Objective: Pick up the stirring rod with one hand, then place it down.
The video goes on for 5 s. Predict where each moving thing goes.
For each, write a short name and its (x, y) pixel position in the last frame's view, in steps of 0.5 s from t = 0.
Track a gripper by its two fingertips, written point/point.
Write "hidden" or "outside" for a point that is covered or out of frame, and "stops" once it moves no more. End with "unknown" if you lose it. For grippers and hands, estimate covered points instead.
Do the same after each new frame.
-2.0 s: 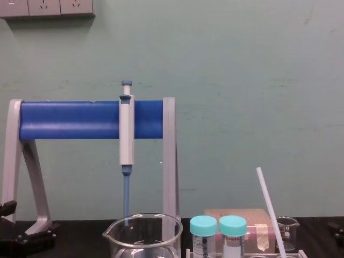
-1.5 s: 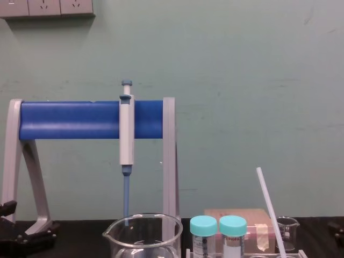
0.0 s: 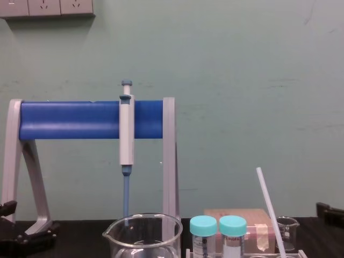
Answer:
white stirring rod: (279, 242) (279, 242) (279, 242) (279, 242) (279, 242) (279, 242) (282, 242) (283, 241) (282, 224) (280, 198) (283, 172)
right black gripper: (318, 210)/(343, 204) (278, 198)/(311, 192) (257, 194)/(293, 189) (249, 197)/(285, 191) (241, 199)/(278, 193) (246, 198)/(273, 194) (256, 197)/(267, 195) (259, 196)/(265, 195) (259, 179)/(264, 178) (258, 152)/(263, 151) (263, 127)/(268, 125)

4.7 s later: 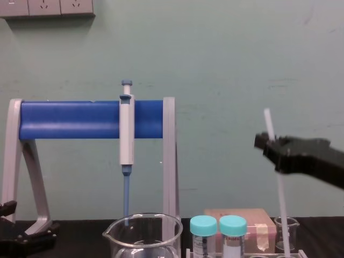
white stirring rod: (279, 187) (286, 162) (292, 136) (294, 132) (295, 132) (297, 133) (298, 134) (299, 136) (300, 138) (301, 152) (294, 170)
right black gripper: (257, 141)/(263, 140) (266, 117)/(272, 115) (275, 93)/(280, 91) (276, 88)/(282, 87) (277, 89)/(283, 87) (279, 89)/(285, 88) (280, 90)/(286, 89) (281, 92)/(287, 90) (281, 93)/(287, 92) (282, 107)/(288, 105) (275, 123)/(281, 121)

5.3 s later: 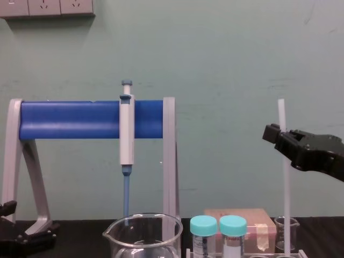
white stirring rod: (286, 180) (275, 193) (275, 209) (275, 220) (276, 229) (278, 233) (273, 239) stops
right black gripper: (267, 133)/(273, 131) (254, 147)/(259, 145) (253, 162)/(259, 160) (252, 173)/(257, 171) (251, 184)/(256, 182) (251, 189)/(256, 187) (248, 190)/(256, 186) (239, 192)/(261, 183) (237, 191)/(268, 178) (286, 157)/(325, 150) (313, 173)/(342, 167)

